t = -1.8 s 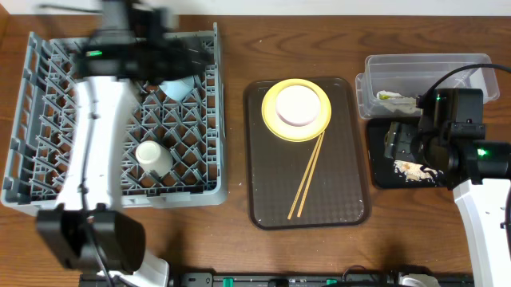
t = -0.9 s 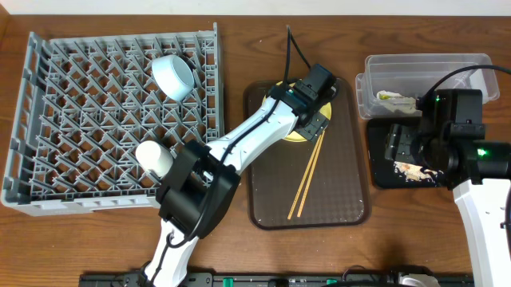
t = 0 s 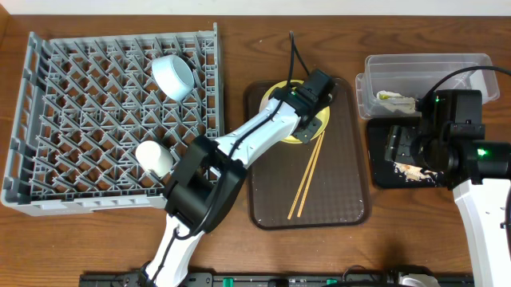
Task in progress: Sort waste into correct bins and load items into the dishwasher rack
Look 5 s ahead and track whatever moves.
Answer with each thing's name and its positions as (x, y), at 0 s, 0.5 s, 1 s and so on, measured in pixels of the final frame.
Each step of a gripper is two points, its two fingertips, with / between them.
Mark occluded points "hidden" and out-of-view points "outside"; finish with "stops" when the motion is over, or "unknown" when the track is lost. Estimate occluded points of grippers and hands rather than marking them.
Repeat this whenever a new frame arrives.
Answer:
pink bowl: (282, 104) (236, 95) (188, 104) (172, 105) (161, 110) (152, 117) (145, 123) stops
yellow plate: (295, 112) (291, 116) (291, 116) (291, 116) (291, 116) (291, 116) (291, 116) (291, 116) (290, 115) (284, 113) (263, 105)
robot's left gripper: (299, 126)/(300, 127) (256, 95)/(256, 95) (196, 96)/(196, 95) (168, 90)/(168, 90) (148, 98)/(149, 93) (124, 117)/(130, 96) (139, 100)/(169, 88) (247, 105)/(280, 116) (279, 133)/(304, 152) (287, 141)/(293, 145) (287, 145)/(288, 146)

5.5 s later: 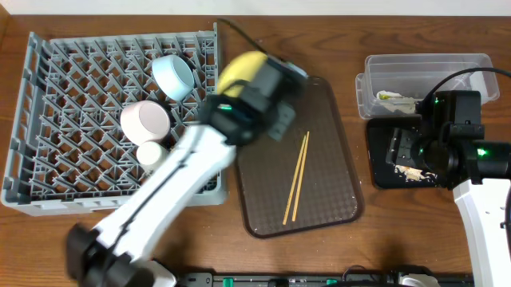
yellow plate: (247, 81) (209, 81) (202, 86) (211, 92) stops
wooden chopstick: (295, 180) (295, 180) (295, 180) (295, 180) (295, 180) (295, 180) (295, 180) (295, 180) (288, 175) (284, 172) (238, 143)
robot's left gripper: (275, 107)/(276, 107) (217, 75)/(218, 75) (200, 74)/(200, 74) (165, 87)/(179, 71) (195, 104)/(227, 100) (254, 153)/(284, 162) (275, 176)/(299, 187) (279, 184)/(296, 192) (281, 184)/(288, 187) (280, 181)/(281, 181) (225, 135)/(226, 135)

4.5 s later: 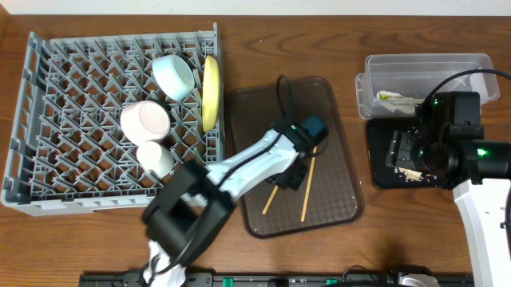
wooden chopstick: (284, 172) (238, 143) (201, 123) (203, 136) (203, 145) stops
wooden chopstick: (310, 176) (310, 176) (310, 176) (310, 176) (310, 176) (310, 176) (310, 176) (308, 173) (298, 157) (254, 140) (209, 123)
robot's left gripper: (280, 181)/(281, 181) (225, 135)/(226, 135) (199, 128)/(200, 128) (197, 145)/(209, 144) (206, 137)/(222, 136) (272, 156)/(288, 161) (299, 182)/(314, 190) (307, 189)/(309, 191) (289, 168)/(290, 169) (204, 120)/(205, 120) (204, 133)/(208, 133)

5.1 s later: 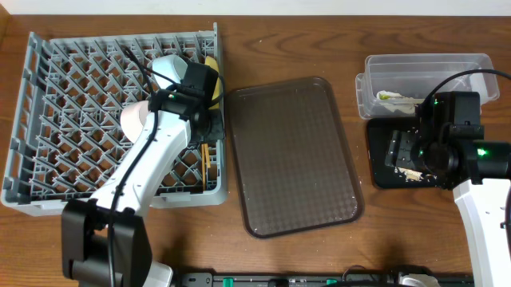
wooden chopstick: (204, 121) (203, 132) stops
brown tray: (295, 157) (295, 157) (295, 157) (297, 157) (302, 155) (307, 154) stops
robot's left gripper: (201, 136)/(212, 134) (195, 143)/(214, 139) (183, 140)/(204, 135) (182, 143)/(204, 138) (182, 143)/(204, 138) (182, 145)/(204, 140) (182, 145)/(204, 141) (170, 149)/(194, 143) (128, 157)/(159, 141) stops
robot's right gripper: (387, 149)/(421, 157) (390, 150)/(398, 151) (340, 115)/(340, 115) (327, 114)/(327, 114) (343, 118)/(343, 118) (351, 119)/(351, 119) (346, 132)/(346, 132) (303, 180)/(303, 180) (276, 207)/(276, 207) (256, 214)/(257, 213) (254, 213)/(256, 211)

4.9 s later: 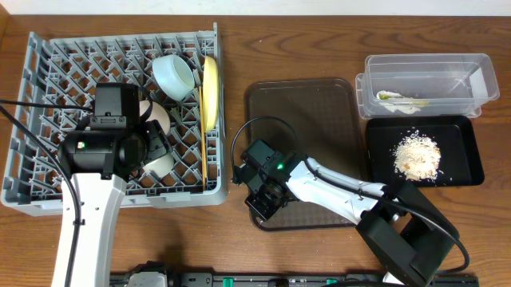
robot's left gripper: (128, 157)/(158, 141) (128, 158)/(158, 142) (128, 158)/(158, 142) (127, 158)/(159, 141) (136, 147)/(172, 131) (157, 174)/(196, 166) (137, 194)/(182, 192) (131, 204)/(176, 204) stops
robot's right gripper: (254, 213)/(256, 211) (250, 211)/(253, 208) (248, 209)/(251, 206) (249, 208)/(252, 206) (285, 150)/(305, 145) (343, 139)/(379, 139) (369, 154)/(415, 156) (373, 172)/(420, 174) (380, 163)/(428, 164) (381, 153)/(429, 152) (368, 164)/(411, 163)

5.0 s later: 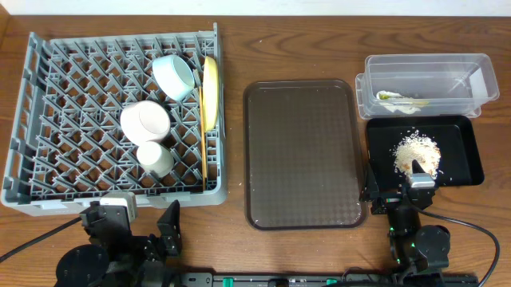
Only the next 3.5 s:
robot's left gripper: (131, 204)/(177, 204) (131, 204)/(177, 204) (130, 206)/(176, 205) (127, 194)/(168, 184) (136, 166)/(174, 159) stops

